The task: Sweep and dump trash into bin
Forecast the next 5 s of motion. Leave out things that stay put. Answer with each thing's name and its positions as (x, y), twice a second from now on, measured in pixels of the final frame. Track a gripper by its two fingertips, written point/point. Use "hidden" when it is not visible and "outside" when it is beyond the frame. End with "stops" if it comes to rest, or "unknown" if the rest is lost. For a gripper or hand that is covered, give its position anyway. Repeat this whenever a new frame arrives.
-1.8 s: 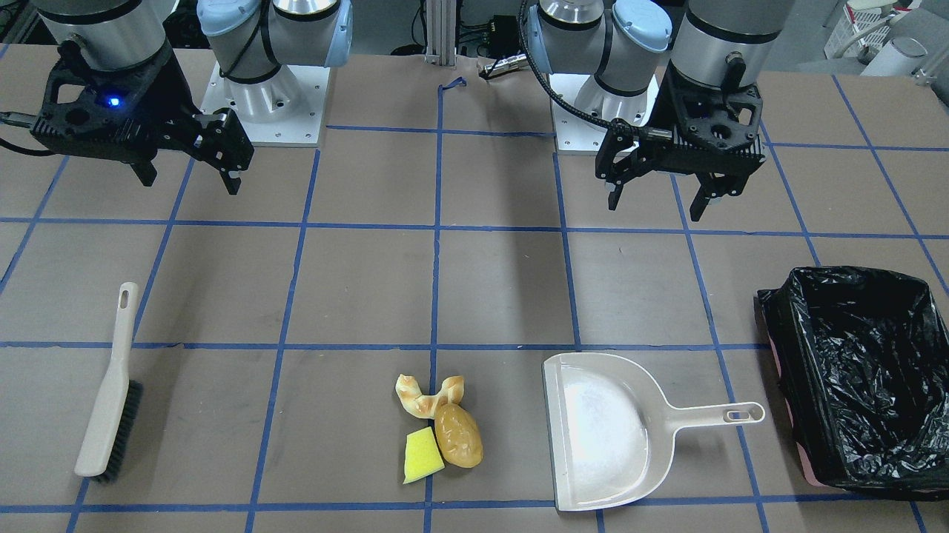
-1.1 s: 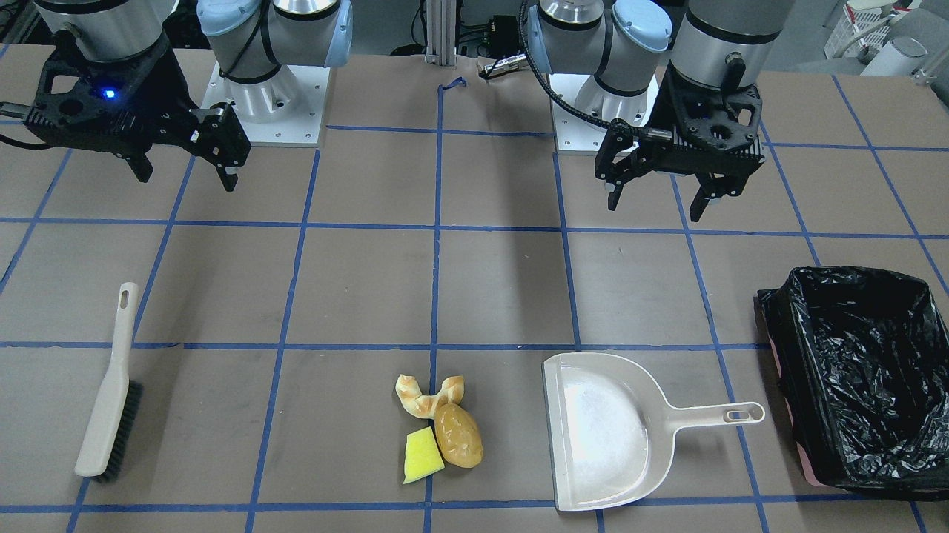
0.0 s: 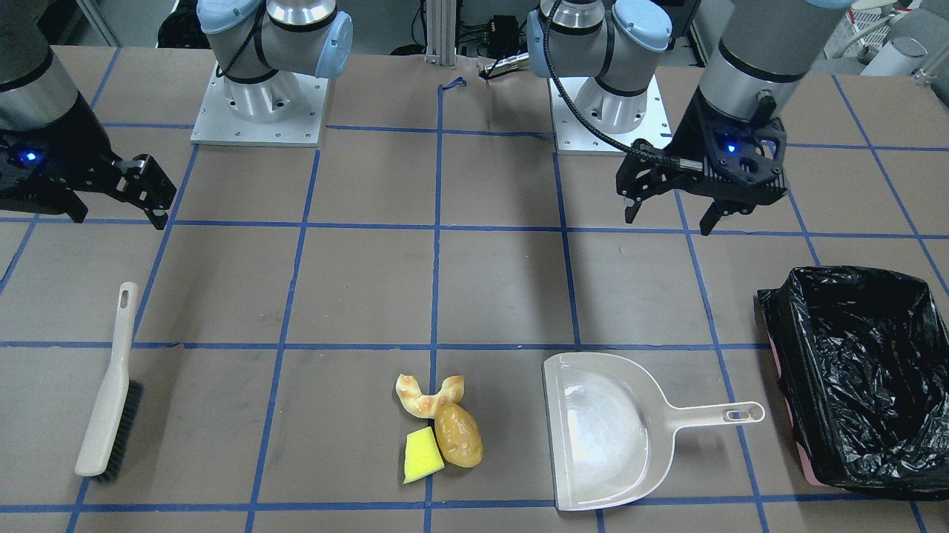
robot's left gripper: (697, 231)/(628, 219) (747, 298)/(685, 257) (752, 373)/(714, 314) (742, 418)/(726, 358) (734, 434)/(723, 374) (728, 439)/(716, 381) (725, 437)/(713, 385) (721, 434)/(710, 389) (715, 426)/(708, 398) (710, 425)/(706, 404) (703, 426)/(700, 405)
robot's right gripper: (163, 225)/(89, 218) (145, 254)/(74, 253) (146, 277)/(79, 282) (155, 292)/(92, 299) (147, 301)/(89, 305) (154, 306)/(103, 310) (151, 309)/(101, 311) (146, 311)/(110, 313) (146, 312)/(111, 314) (133, 318)/(117, 319) (133, 317)/(118, 317)

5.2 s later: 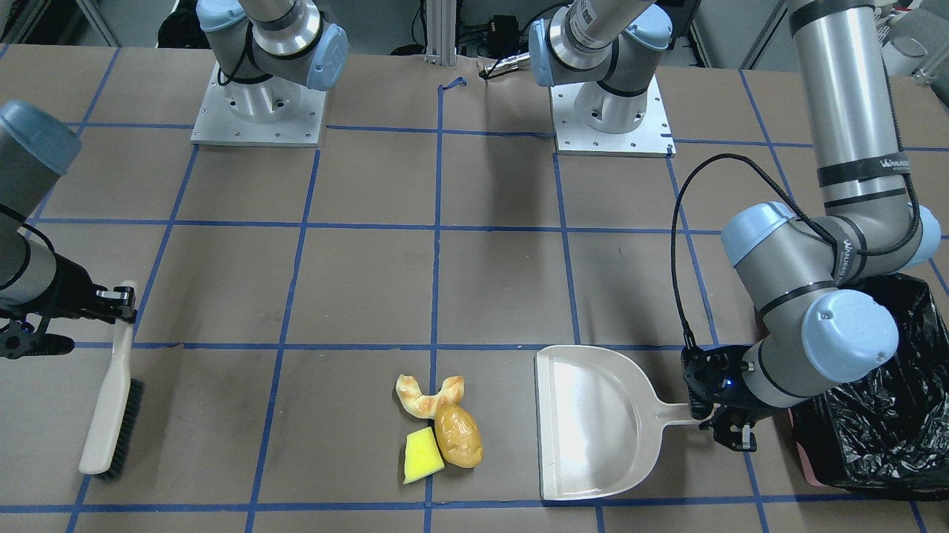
white hand brush: (111, 389) (111, 389) (111, 389) (111, 389) (135, 389) (187, 397) (239, 404) (290, 407) (340, 403) (388, 400) (428, 401)
curved croissant: (430, 397) (430, 397) (430, 397) (430, 397) (430, 397) (430, 397) (430, 397) (430, 397) (430, 397) (436, 396) (471, 391)
brown potato: (458, 435) (458, 435) (458, 435) (458, 435) (458, 435) (458, 435) (458, 435) (458, 435) (458, 435) (463, 435) (492, 430)
yellow sponge piece: (423, 456) (423, 456) (423, 456) (423, 456) (423, 456) (423, 456) (423, 456) (423, 456) (423, 456) (428, 456) (461, 458)
robot's right gripper: (134, 317)/(118, 317) (137, 317)/(115, 317) (145, 316)/(108, 318) (144, 318)/(115, 319) (138, 316)/(123, 317) (151, 323)/(135, 324) (234, 333)/(219, 333) (325, 337)/(310, 336) (372, 337)/(358, 336) (406, 329)/(392, 329) (436, 331)/(422, 330)

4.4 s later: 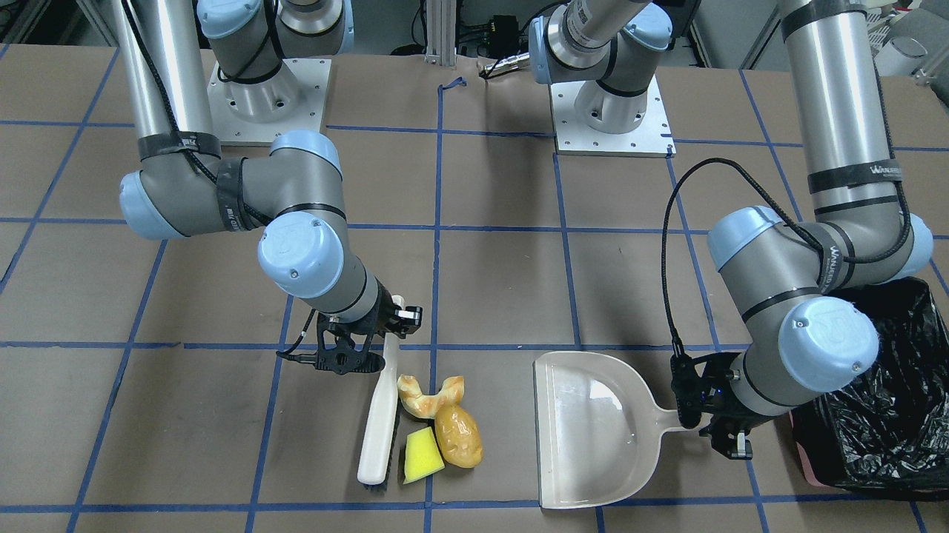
white hand brush: (381, 400) (421, 401) (461, 402) (506, 396) (534, 387) (532, 385) (530, 382) (358, 389) (247, 394) (153, 397) (91, 400)
white dustpan: (615, 428) (615, 428) (615, 428) (615, 428) (615, 428) (615, 428) (615, 428) (617, 429) (638, 427) (664, 424) (708, 407)
curved croissant: (430, 397) (465, 391) (500, 386) (546, 383) (579, 383) (579, 383) (580, 383) (580, 383) (595, 380) (614, 375) (655, 358)
brown potato: (458, 435) (487, 431) (517, 427) (555, 423) (585, 421) (590, 424) (594, 426) (596, 426) (623, 420) (656, 411) (708, 391)
yellow sponge piece: (423, 456) (456, 458) (489, 460) (530, 463) (559, 466) (562, 466) (565, 465) (566, 466) (595, 462) (629, 458) (685, 439)
robot's left gripper: (703, 431)/(699, 410) (703, 432)/(699, 410) (703, 432)/(700, 410) (703, 432)/(700, 410) (703, 432)/(699, 410) (703, 432)/(699, 410) (703, 432)/(699, 410) (707, 432)/(703, 410) (707, 433)/(702, 411) (738, 426)/(731, 404) (811, 392)/(800, 369)
robot's right gripper: (402, 331)/(388, 330) (429, 330)/(415, 328) (480, 336)/(466, 334) (528, 329)/(514, 327) (580, 314)/(565, 312) (604, 307)/(588, 305) (569, 303)/(553, 300) (400, 308)/(383, 305) (221, 319)/(202, 317) (140, 325)/(121, 325) (120, 324)/(102, 324)

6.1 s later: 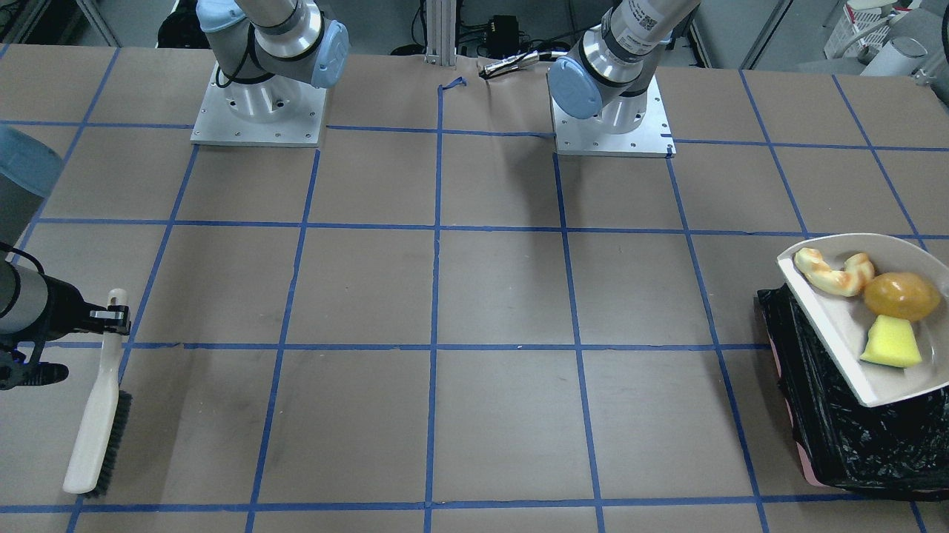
white dustpan: (887, 311) (910, 301) (923, 296) (930, 294) (936, 292) (941, 298) (946, 305) (948, 312) stops
curved croissant: (833, 272) (861, 264) (880, 259) (894, 258) (907, 257) (912, 262) (890, 288) (853, 321) (844, 327) (834, 334) (830, 336)
brown potato: (902, 295) (921, 289) (917, 289) (900, 292) (881, 299) (848, 330) (828, 346) (825, 345) (821, 346) stops
yellow sponge piece: (891, 342) (904, 332) (909, 332) (910, 337) (911, 343) (914, 347) (923, 355) (935, 362) (941, 363) stops
robot's right gripper: (128, 328)/(111, 328) (122, 326)/(105, 326) (121, 325)/(105, 325) (126, 323)/(110, 323) (129, 323)/(113, 323) (132, 325)/(108, 325) (138, 322)/(80, 322) (110, 315)/(45, 315) (99, 293)/(24, 292) (177, 268)/(96, 274) (214, 244)/(135, 253)

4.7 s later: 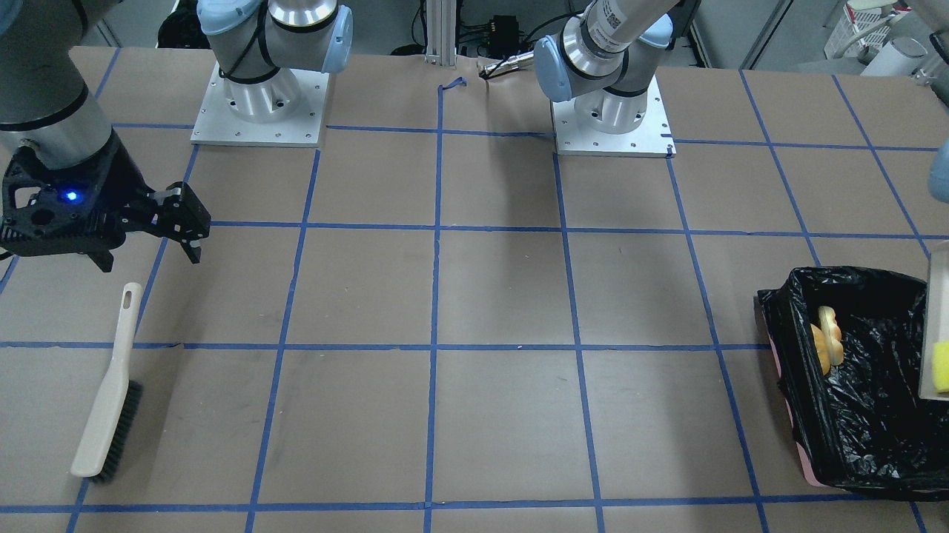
white dustpan: (948, 317) (948, 315) (948, 314) (948, 321) (947, 328) (943, 337) (922, 349) (834, 375) (746, 401) (667, 424) (640, 424)
yellow sponge piece: (948, 366) (944, 365) (937, 364) (893, 369) (870, 373) (856, 378) (845, 382) hidden hidden hidden hidden
robot's left gripper: outside outside outside outside outside outside outside outside (884, 397)/(872, 373) (769, 425)/(762, 401) (723, 434)/(719, 411)
robot's right gripper: (195, 259)/(114, 267) (219, 234)/(140, 243) (225, 223)/(146, 234) (238, 222)/(161, 233) (249, 222)/(172, 232) stops

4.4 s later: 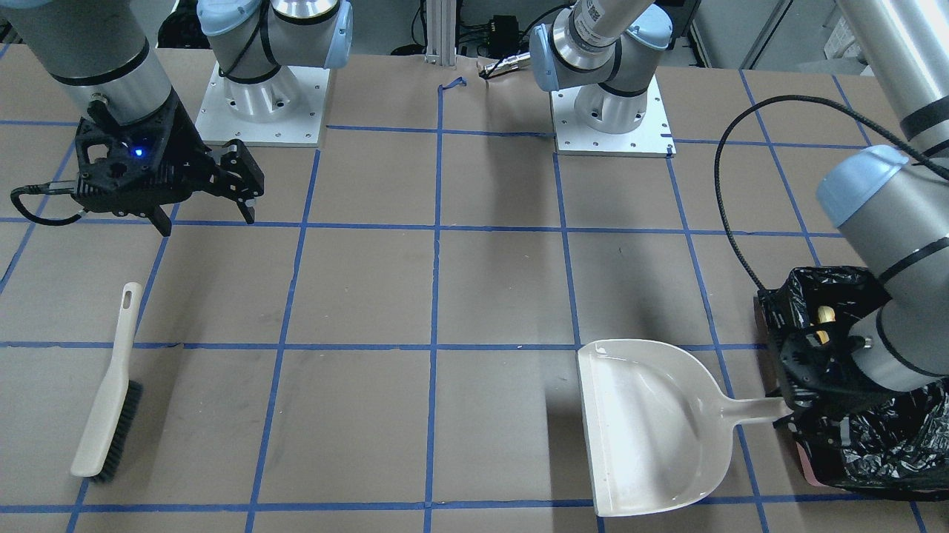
white dustpan: (672, 423) (645, 424) (620, 425) (617, 423) stops
robot's left gripper: (783, 422)/(775, 398) (728, 434)/(722, 411) (709, 433)/(706, 410) (701, 429)/(698, 407) (704, 440)/(699, 401) (738, 434)/(726, 383) (766, 390)/(737, 336) (771, 319)/(715, 274) (728, 274)/(654, 245) (728, 223)/(654, 213) (728, 194)/(654, 189)

